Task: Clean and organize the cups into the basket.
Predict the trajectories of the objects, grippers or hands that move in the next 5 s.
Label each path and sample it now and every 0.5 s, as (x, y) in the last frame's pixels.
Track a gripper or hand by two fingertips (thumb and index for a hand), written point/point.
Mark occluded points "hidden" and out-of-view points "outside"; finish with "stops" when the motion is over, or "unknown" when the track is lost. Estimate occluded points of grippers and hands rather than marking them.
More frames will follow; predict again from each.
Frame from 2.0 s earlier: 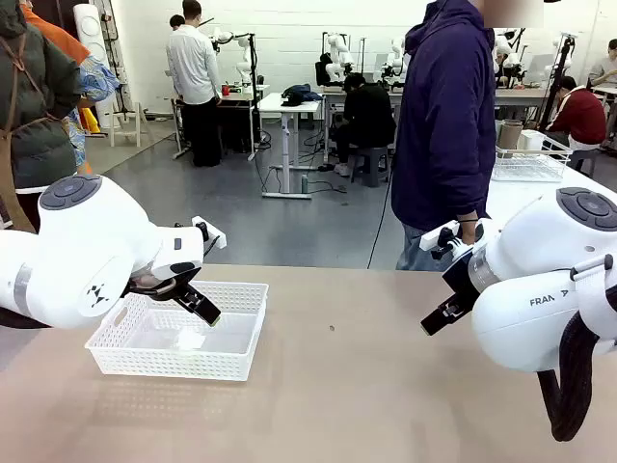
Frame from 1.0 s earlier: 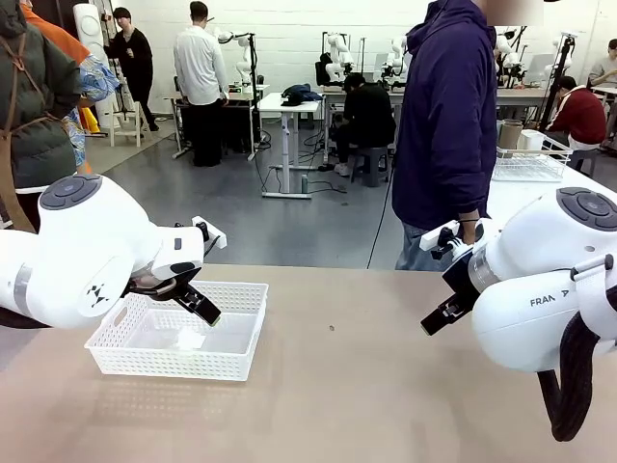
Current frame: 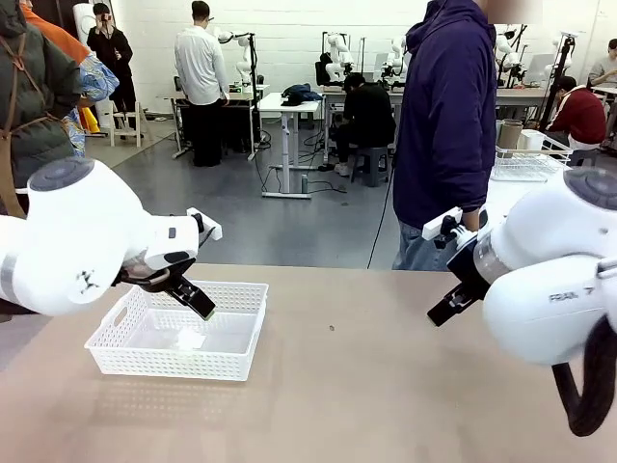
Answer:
blue cloth: hidden hidden hidden hidden (544, 131) (540, 132) (534, 134) (528, 136) (526, 140) (527, 146) (528, 152)
hand on the left: (478, 236)/(472, 247) (499, 198)/(496, 212) outside outside (557, 91)/(568, 99) (558, 92)/(568, 100) (559, 94)/(569, 102) (560, 96)/(570, 104) (559, 96)/(569, 104) (557, 96)/(567, 103) (554, 96)/(564, 102)
hand on the right: outside outside outside outside (533, 88)/(546, 87) (536, 90)/(550, 88) (542, 93)/(556, 91) (547, 96)/(562, 94) outside outside outside
robot's left gripper: (207, 315)/(176, 293) (190, 301)/(160, 268) (189, 305)/(159, 273) (186, 275)/(158, 270) (130, 195)/(120, 233) (45, 185)/(54, 226) outside/(11, 226) outside outside/(0, 227) stops
robot's right gripper: (468, 293)/(435, 317) (506, 256)/(469, 290) (501, 262)/(465, 295) (497, 284)/(464, 296) (551, 271)/(542, 237) (600, 264)/(607, 226) outside outside outside stops

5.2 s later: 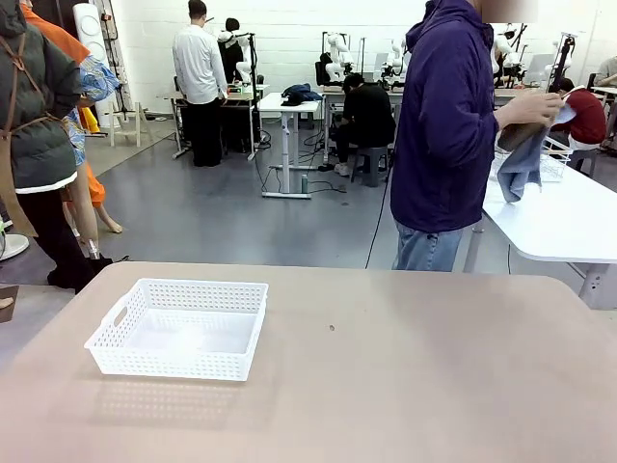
brown cup: (518, 133) (524, 180) (504, 315) (486, 326) stops
blue cloth: (528, 154) (537, 163) (536, 167) (532, 166) (515, 160) (498, 153) (484, 148) (484, 148) (487, 150) (498, 150) (503, 151)
hand on the left: (553, 95)/(563, 102) (548, 150)/(562, 161) (514, 264)/(506, 291) (508, 272)/(491, 298) (503, 216)/(496, 235) (498, 159)/(500, 173) (494, 113)/(503, 122) (493, 112)/(502, 121) (497, 113)/(507, 122) (508, 114)/(519, 123) (514, 115)/(525, 123)
hand on the right: outside (539, 125)/(555, 127) (533, 151)/(556, 140) (529, 149)/(552, 139) (513, 136)/(531, 128) (497, 122)/(510, 117) (483, 111)/(493, 109) (482, 110)/(492, 108) (486, 111)/(497, 109) (498, 113)/(509, 112) (504, 113)/(516, 112)
robot's left gripper: outside outside outside outside outside/(2, 231) (23, 224)/(12, 250) (62, 260)/(31, 270) (101, 297)/(64, 299) (115, 320)/(74, 319) stops

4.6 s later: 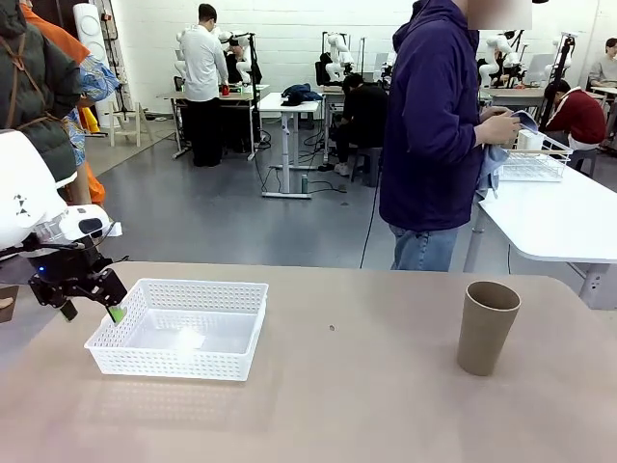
blue cloth: (500, 150) (504, 151) (519, 154) (518, 156) (518, 155) (514, 150) (498, 150) (501, 152) (507, 152) (513, 153) (514, 153)
hand on the left: (510, 115)/(522, 123) (515, 115)/(526, 123) (532, 112)/(542, 123) (528, 121)/(532, 129) (527, 119)/(530, 127) (520, 116)/(524, 124) (502, 112)/(506, 120) (505, 114)/(509, 121) (512, 113)/(515, 121) (519, 114)/(523, 122) (522, 112)/(526, 120)
hand on the right: (500, 113)/(512, 112) (505, 113)/(517, 112) (511, 114)/(523, 112) (516, 119)/(528, 117) (514, 117)/(526, 116) (506, 119)/(518, 116) (487, 119)/(497, 116) (489, 119)/(499, 116) (493, 118)/(504, 116) (500, 119)/(513, 116) (499, 120)/(511, 118)
robot's left gripper: (115, 319)/(74, 319) (115, 319)/(74, 319) (115, 319)/(74, 319) (115, 319)/(74, 319) (112, 323)/(70, 320) (110, 324)/(68, 321) (108, 326)/(65, 322) (108, 326)/(64, 322) (114, 331)/(71, 327) (119, 337)/(76, 332) (122, 340)/(79, 334)
robot's right gripper: outside outside outside outside outside outside outside outside outside (595, 313)/(615, 339) (570, 321)/(588, 350)

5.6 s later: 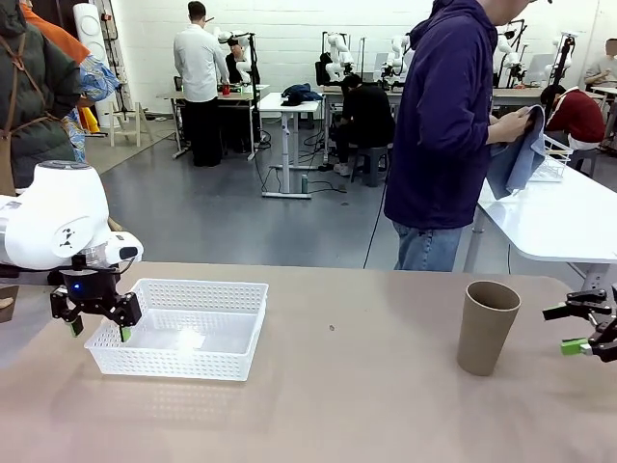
white plastic basket: (180, 330) (180, 330) (180, 330) (180, 330) (180, 330) (180, 330) (180, 330) (180, 330) (180, 330) (181, 329) (206, 327)
brown cup: (487, 327) (487, 327) (487, 327) (487, 327) (484, 325) (480, 325) (476, 327) (475, 330) (477, 332) (480, 332) (500, 295)
blue cloth: (516, 152) (518, 152) (521, 151) (532, 134) (531, 129) (529, 130) stops
hand on the left: (526, 110)/(530, 118) (528, 110)/(532, 118) (528, 109)/(533, 117) (515, 97)/(534, 120) (520, 97)/(533, 117) (518, 100)/(538, 113) (517, 100)/(540, 110) (518, 99)/(538, 112) stops
hand on the right: (497, 122)/(508, 121) outside (521, 110)/(537, 103) outside (501, 111)/(512, 102) outside outside outside outside outside outside
robot's left gripper: (123, 340)/(79, 334) (122, 339)/(79, 334) (122, 340)/(79, 334) (124, 346)/(81, 339) (124, 348)/(82, 340) (125, 347)/(82, 340) (125, 350)/(82, 343) (117, 350)/(99, 348) (114, 352)/(106, 351) (113, 351)/(110, 350) (132, 351)/(129, 351)
robot's right gripper: (542, 314)/(558, 345) (532, 312)/(547, 343) (531, 310)/(545, 341) (511, 316)/(522, 346) (492, 315)/(504, 345) (476, 318)/(489, 348) (467, 320)/(483, 350) (462, 329)/(471, 343) (465, 336)/(468, 340) (465, 329)/(477, 347) (482, 295)/(499, 322)

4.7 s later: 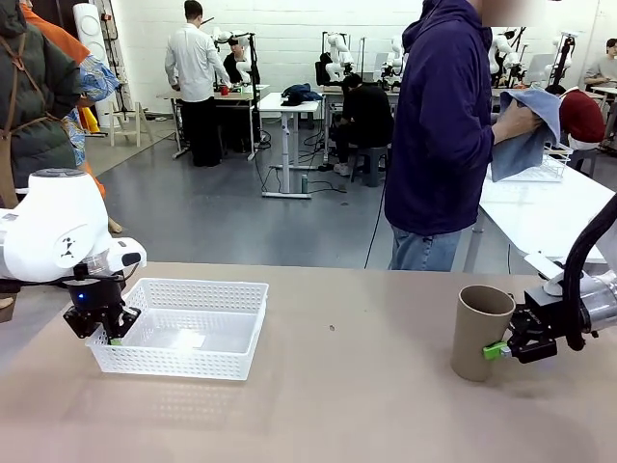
white plastic basket: (181, 329) (222, 325) (280, 319) (301, 321) (322, 322) (331, 323) stops
brown cup: (481, 332) (513, 270) (544, 213) (538, 218) (532, 223) (472, 219) (406, 254) (378, 292) (380, 294) (374, 295) (359, 298)
blue cloth: (525, 133) (524, 133) (525, 133) (527, 135) (529, 137) (524, 136) (516, 138) (514, 145) (510, 142) (509, 139) (509, 137)
robot's left gripper: (114, 351)/(111, 351) (158, 349)/(155, 349) (214, 341)/(211, 341) (258, 341)/(255, 340) (265, 340)/(262, 340) stops
robot's right gripper: (467, 324)/(485, 350) (500, 259)/(516, 285) (526, 211)/(541, 237) (520, 224)/(535, 249) (520, 222)/(535, 248) (462, 211)/(471, 234) (400, 272)/(403, 294) (379, 284)/(382, 307) (384, 286)/(388, 309) (381, 286)/(385, 309) (357, 293)/(363, 317)

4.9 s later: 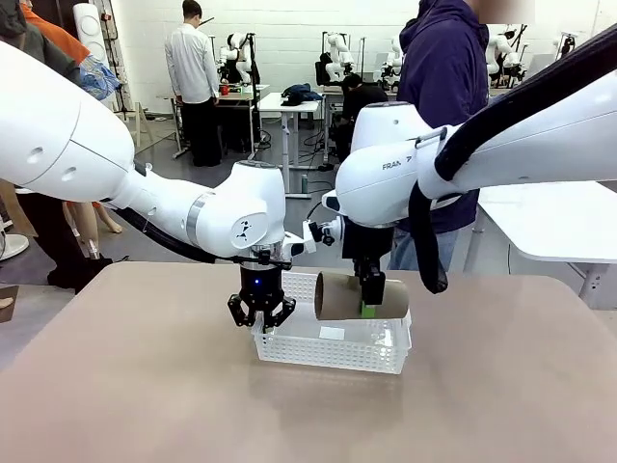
brown cup: (361, 297) (353, 302) (346, 298) (350, 299) (357, 308) (358, 319) stops
blue cloth: (509, 137) hidden hidden hidden (516, 130) (527, 139) (529, 141) (531, 144) (531, 146) (530, 148) (522, 148)
gray-green cup: hidden hidden hidden hidden hidden hidden hidden (510, 112) (508, 118) (505, 128) (523, 150)
hand on the left: outside outside outside outside (521, 109)/(531, 117) (523, 106)/(533, 114) (524, 104)/(536, 112) (530, 103)/(544, 112) (531, 101)/(545, 110) (528, 99)/(540, 107) (548, 124)/(566, 136)
robot's right gripper: (360, 290)/(366, 314) (355, 295)/(358, 317) (349, 289)/(348, 312) (356, 290)/(353, 313) (362, 299)/(359, 322) (363, 306)/(361, 328) (368, 286)/(366, 311) (429, 215)/(430, 250) (541, 228)/(548, 263) (572, 260)/(590, 288) (567, 270)/(586, 299)

